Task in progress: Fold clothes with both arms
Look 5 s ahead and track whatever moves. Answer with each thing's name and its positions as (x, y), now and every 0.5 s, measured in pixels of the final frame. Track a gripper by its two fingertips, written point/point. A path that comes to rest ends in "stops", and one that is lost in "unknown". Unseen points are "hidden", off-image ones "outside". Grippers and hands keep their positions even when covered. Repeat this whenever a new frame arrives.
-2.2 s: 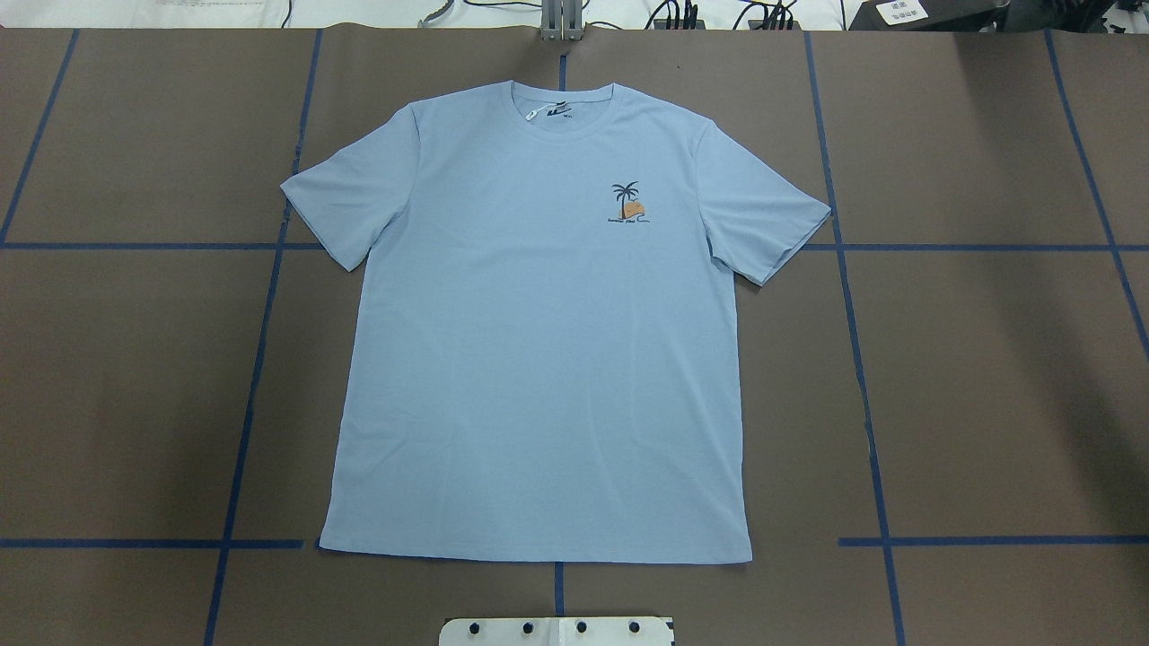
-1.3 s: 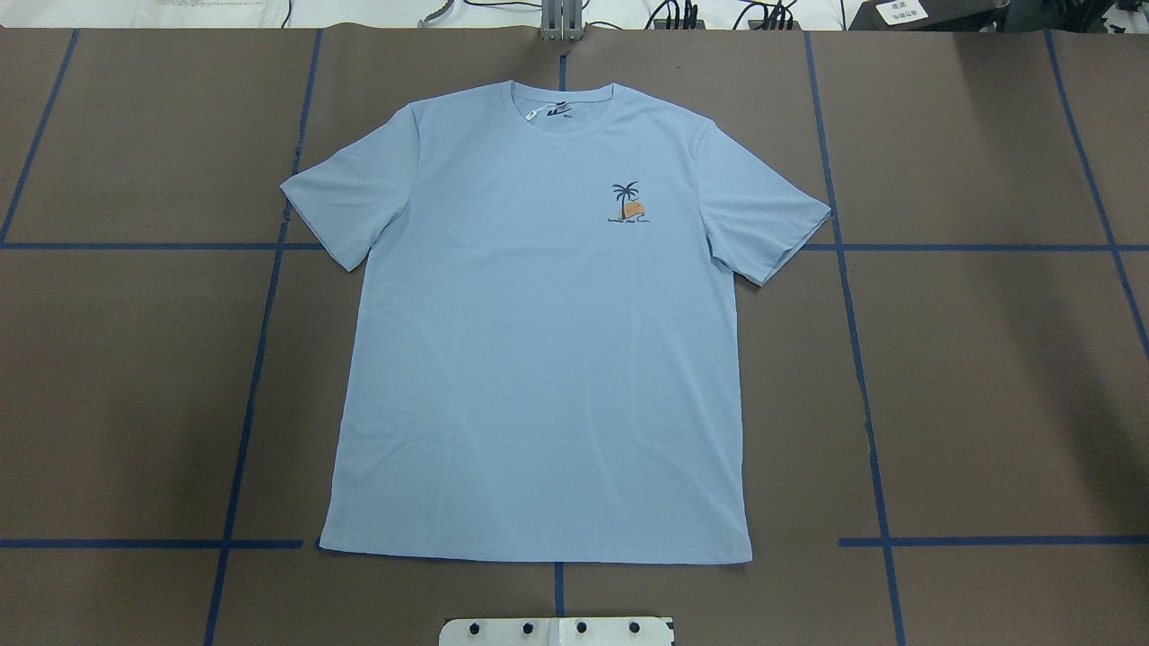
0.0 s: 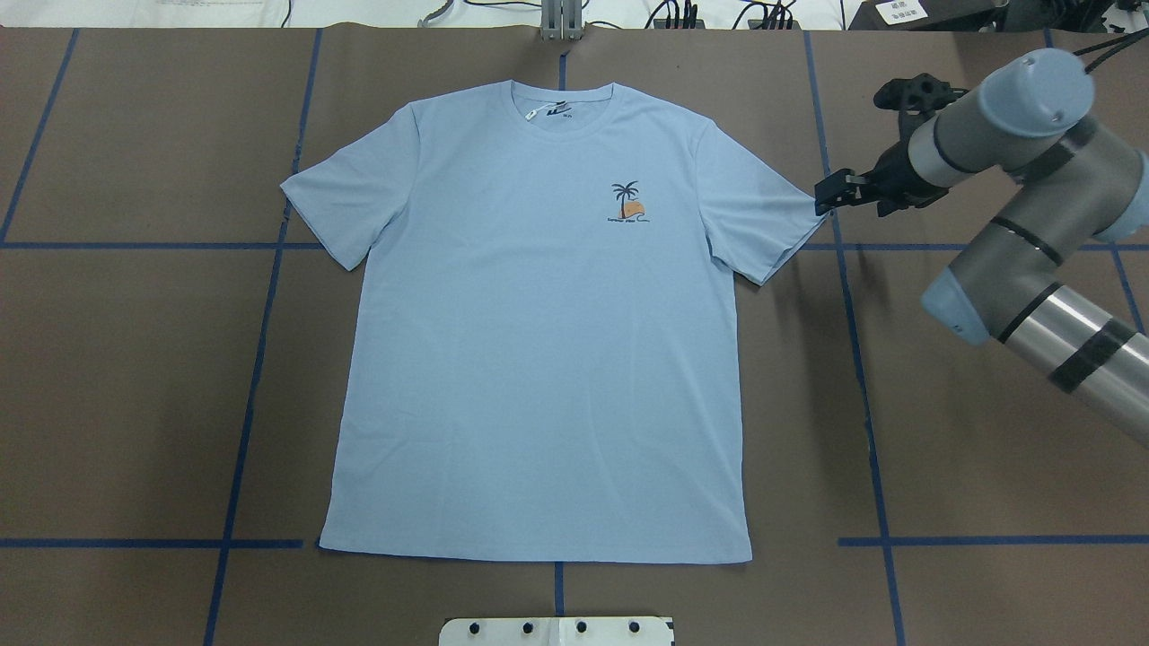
robot's left gripper: outside outside outside outside outside outside outside/(3, 201) (121, 151)/(171, 149) (232, 153)/(282, 151) (261, 173)/(302, 172) (274, 183)/(309, 182)
robot's right gripper: (812, 211)/(870, 213) (785, 207)/(840, 212) (798, 210)/(834, 213) (810, 205)/(813, 206) (716, 180)/(717, 180) (636, 162)/(637, 162) (583, 161)/(616, 171) (607, 184)/(670, 207) (645, 195)/(708, 217) (663, 198)/(726, 220) (667, 199)/(730, 222)

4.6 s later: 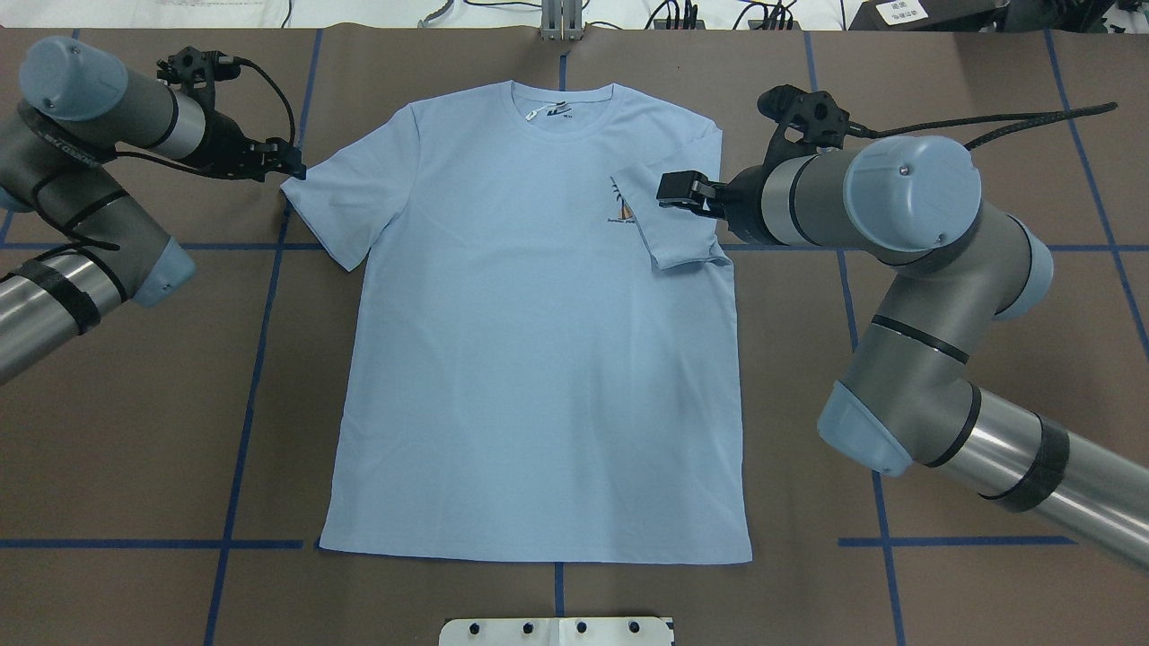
robot's left gripper: (266, 177)/(305, 176) (276, 184)/(310, 182) (287, 187)/(314, 186) (325, 169)/(327, 169) (396, 169)/(397, 168) (448, 172)/(449, 172) (452, 189)/(481, 176) (419, 240)/(468, 212) (396, 261)/(445, 233) stops
robot's right gripper: (665, 199)/(728, 221) (668, 200)/(731, 222) (669, 201)/(732, 223) (669, 205)/(731, 227) (671, 210)/(734, 231) (672, 214)/(735, 234) (671, 216)/(733, 238) (658, 315)/(722, 343) (653, 452)/(712, 491) (687, 513)/(743, 555) (709, 537)/(759, 575)

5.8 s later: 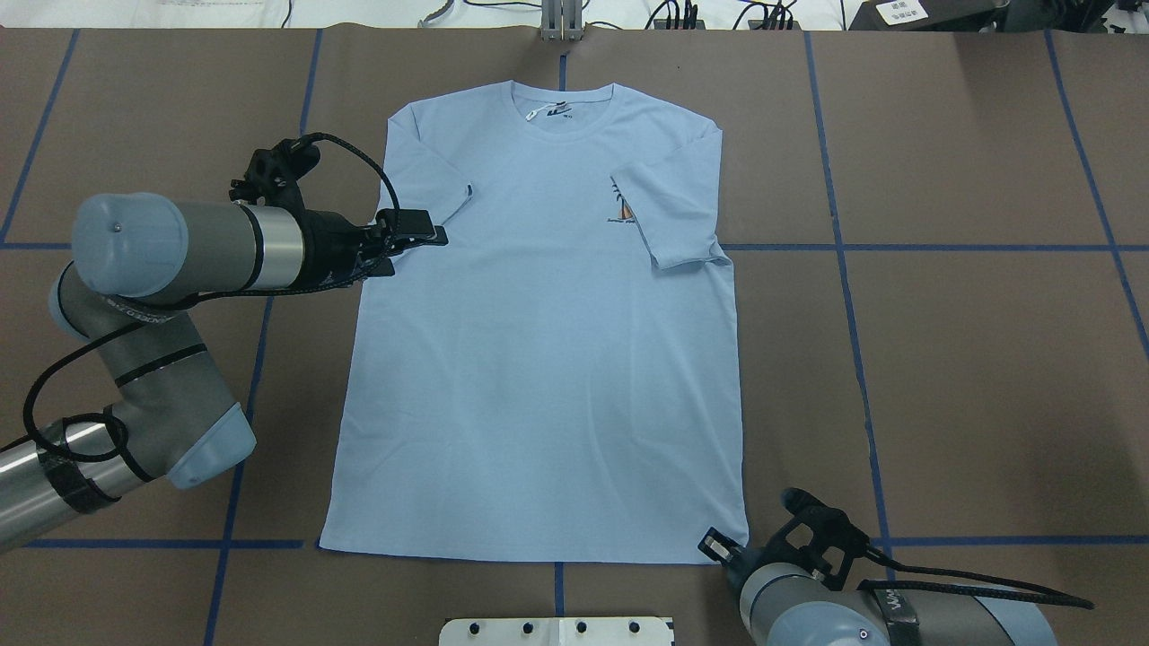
robot's left gripper: (396, 265)/(445, 237) (402, 296)/(450, 264) (351, 424)/(403, 396) (325, 508)/(382, 482) (314, 549)/(368, 527) (315, 552)/(362, 533) (337, 542)/(345, 538) (348, 538)/(349, 537) (359, 554)/(359, 553) (364, 566)/(364, 566) (368, 493)/(369, 492)
robot's right gripper: (734, 552)/(737, 555) (734, 550)/(735, 551) (741, 556)/(742, 557) (740, 558)/(741, 559) (738, 559)/(739, 560) (736, 559)/(737, 560) (737, 558)/(738, 559) (739, 552)/(740, 553) (757, 556)/(758, 557) (776, 558)/(778, 559) (772, 477)/(774, 478)

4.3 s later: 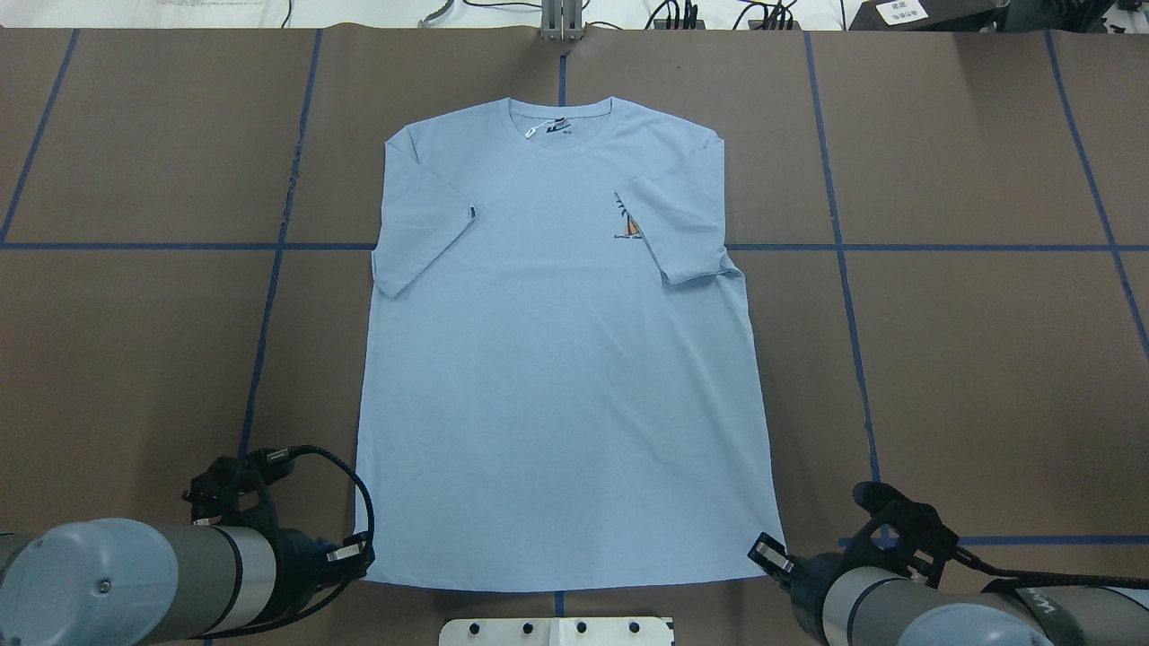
light blue t-shirt: (562, 353) (561, 332) (559, 292) (560, 258) (560, 237) (559, 227) stops
robot's left gripper: (361, 566)/(362, 566) (368, 535)/(369, 534) (369, 377)/(370, 377) (377, 255)/(377, 255) (382, 172)/(383, 171) (384, 156)/(384, 156) (382, 154)/(382, 154) (373, 157)/(378, 155) (361, 159)/(386, 152) (380, 160)/(414, 149) (386, 162)/(419, 151)
robot's right gripper: (773, 564)/(775, 565) (777, 509)/(779, 509) (752, 389)/(753, 390) (755, 252)/(756, 253) (746, 183)/(747, 183) (730, 159)/(731, 160) (727, 151)/(728, 152) (724, 150)/(725, 151) (707, 140)/(729, 154) (695, 186)/(729, 210) (735, 267)/(771, 296)

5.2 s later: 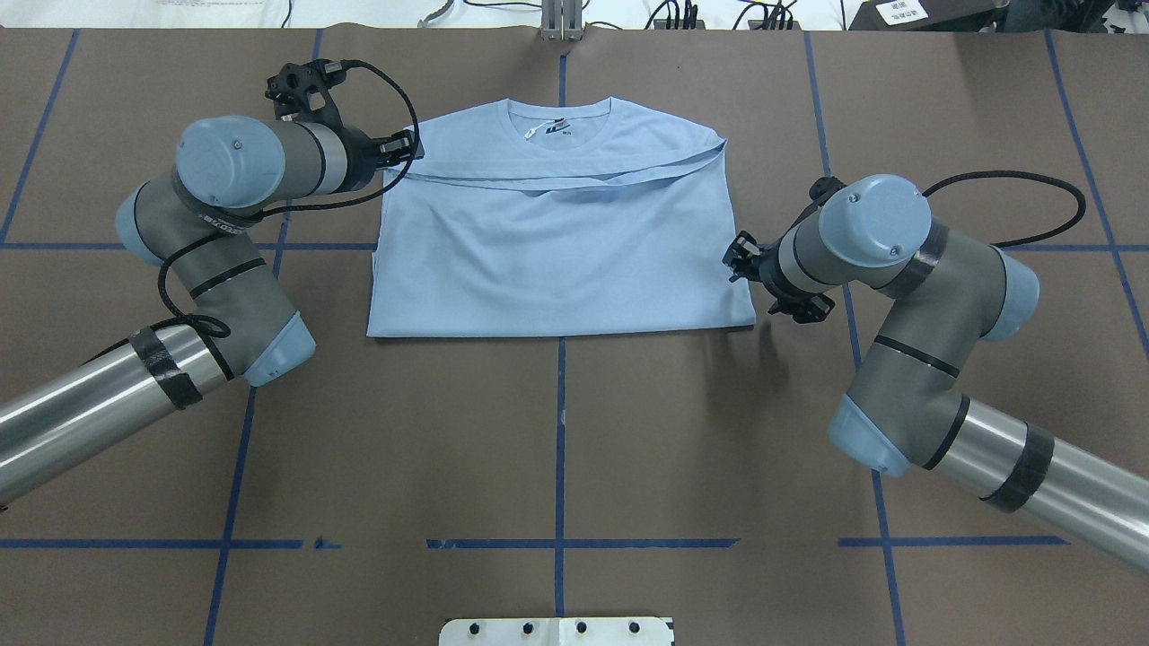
light blue t-shirt: (558, 224) (558, 225) (558, 226) (565, 234) (632, 307) (663, 378) (686, 428) stops
robot's left gripper: (387, 162)/(420, 152) (387, 161)/(420, 151) (387, 161)/(420, 150) (401, 168)/(434, 156) (426, 195)/(460, 180) (447, 267)/(488, 241) (447, 317)/(490, 288) (435, 377)/(476, 343) (430, 421)/(471, 388) (438, 432)/(472, 405) (444, 436)/(470, 416)
robot's right gripper: (735, 283)/(771, 312) (728, 297)/(763, 324) (743, 312)/(746, 314) (755, 324)/(756, 324) (804, 451)/(805, 451) (810, 631)/(812, 631) (788, 630)/outside (725, 438)/(787, 484) (726, 310)/(781, 357) (730, 303)/(785, 347) (731, 303)/(786, 347)

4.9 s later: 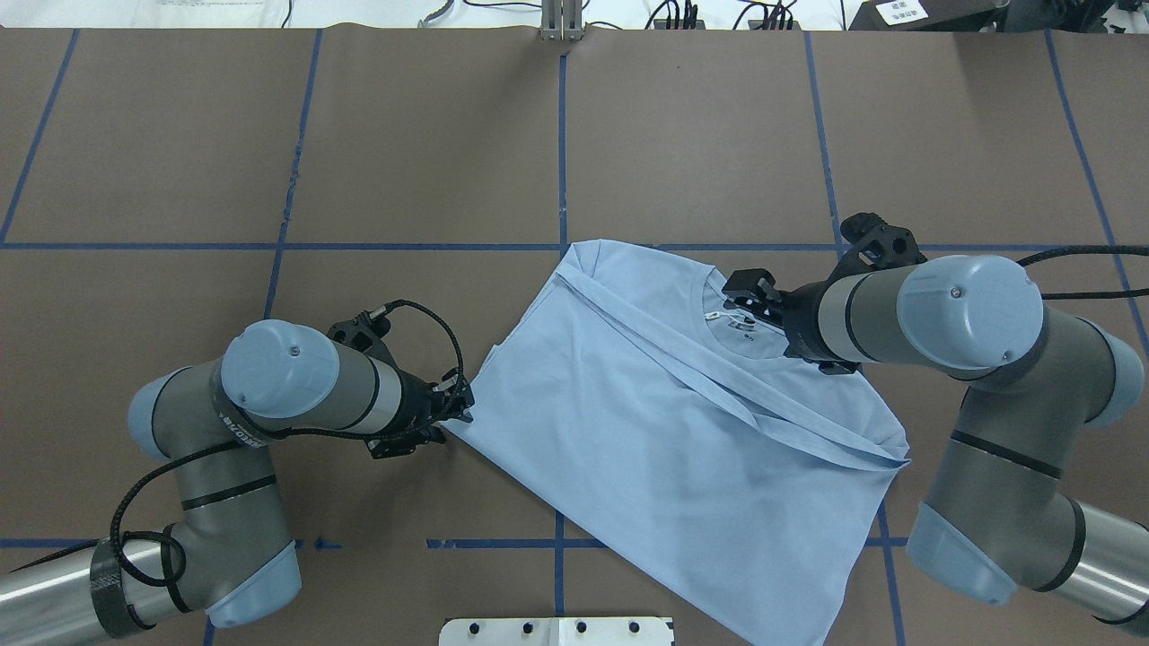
light blue t-shirt: (688, 432) (677, 428) (623, 391) (586, 329) (571, 304) (571, 303) (571, 303) (572, 304) (574, 305) (600, 334) (600, 334)
robot's left gripper: (442, 436)/(471, 414) (448, 408)/(449, 407) (417, 284)/(419, 284) (453, 154)/(454, 153) (468, 121)/(485, 112) (453, 166)/(487, 145) (450, 179)/(484, 158) (451, 183)/(484, 161) (454, 187)/(489, 164) (464, 196)/(498, 172) (466, 202)/(500, 178)
robot's right gripper: (731, 303)/(786, 347) (727, 299)/(783, 343) (707, 300)/(761, 342) (676, 298)/(730, 339) (665, 315)/(721, 354) (631, 403)/(695, 416) (625, 452)/(669, 444) (648, 444)/(651, 444) (675, 442)/(676, 442) (705, 481)/(716, 478) (685, 488)/(737, 478)

